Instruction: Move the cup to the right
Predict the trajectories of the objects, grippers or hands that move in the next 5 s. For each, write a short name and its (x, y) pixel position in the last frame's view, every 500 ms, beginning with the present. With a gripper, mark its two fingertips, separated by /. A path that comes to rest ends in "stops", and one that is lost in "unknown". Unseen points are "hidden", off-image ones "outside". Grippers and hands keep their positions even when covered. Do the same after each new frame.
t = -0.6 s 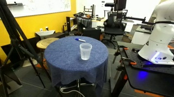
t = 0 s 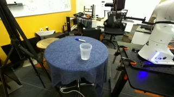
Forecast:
clear plastic cup: (86, 52) (86, 52) (86, 52) (86, 52) (86, 52) (85, 52) (84, 51) (84, 48) (85, 42) (88, 34) (90, 33)
gripper: (115, 11)/(117, 18) (103, 22)/(103, 28) (96, 34)/(95, 41) (92, 41)/(91, 48) (88, 47)/(87, 56) (85, 52)/(84, 58) (83, 54)/(82, 55) (82, 51)/(81, 51) (82, 43)/(82, 43) (85, 33)/(84, 34) (88, 32)/(87, 32)

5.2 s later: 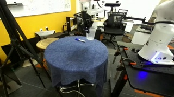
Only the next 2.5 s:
clear plastic cup: (91, 33) (92, 38) (93, 42) (94, 44) stops
gripper: (88, 33)/(88, 33) (89, 37)/(89, 38) (90, 43)/(90, 43) (91, 45)/(90, 46) (93, 43)/(87, 46) (96, 37)/(90, 41)

